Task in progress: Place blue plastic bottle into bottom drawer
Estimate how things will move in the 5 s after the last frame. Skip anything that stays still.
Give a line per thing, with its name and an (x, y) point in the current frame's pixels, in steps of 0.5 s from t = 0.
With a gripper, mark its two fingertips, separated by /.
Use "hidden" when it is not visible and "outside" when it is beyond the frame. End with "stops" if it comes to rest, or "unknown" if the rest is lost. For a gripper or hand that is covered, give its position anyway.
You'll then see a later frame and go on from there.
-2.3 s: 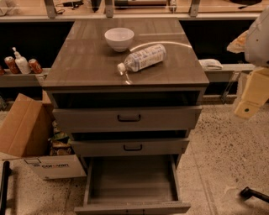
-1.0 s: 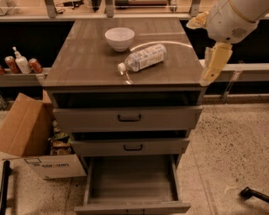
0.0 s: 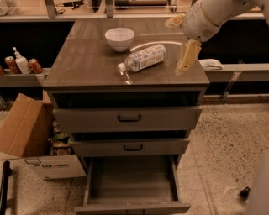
clear plastic bottle with blue label: (144, 58) (144, 58) (144, 58) (144, 58) (142, 58) (144, 56) (144, 59) (143, 66) (142, 70) (141, 73) (136, 89)
robot gripper with yellow fingers: (166, 24)/(178, 74) (159, 26)/(169, 71) (153, 30)/(162, 72) (145, 39)/(153, 71) (141, 47)/(147, 65) (145, 44)/(151, 62) (145, 47)/(152, 66) (143, 53)/(151, 73) (143, 58)/(150, 76) (143, 59)/(151, 80) (138, 76)/(146, 97)

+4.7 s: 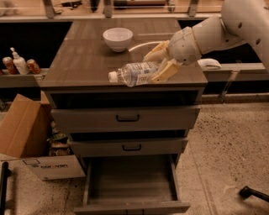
clear plastic bottle with blue label: (141, 73) (134, 97) (129, 116) (125, 134) (121, 152) (122, 162) (124, 173) (123, 176) (125, 177) (133, 179) (137, 179)
robot gripper with yellow fingers: (143, 60)/(151, 81) (135, 83)/(143, 105) (131, 103)/(136, 125) (128, 122)/(131, 142) (124, 141)/(126, 160) (126, 152)/(126, 170) (128, 164)/(126, 181) (127, 167)/(125, 183) (129, 168)/(126, 184) (137, 172)/(133, 186) (141, 173)/(137, 186)

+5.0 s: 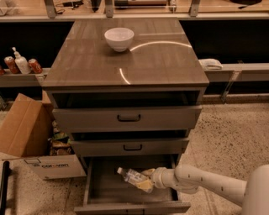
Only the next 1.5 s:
clear plastic bottle with blue label: (137, 179) (134, 180) (132, 181) (123, 187)
robot gripper with yellow fingers: (141, 173)/(137, 186) (140, 168)/(133, 183) (138, 164)/(129, 179) (142, 162)/(129, 184)

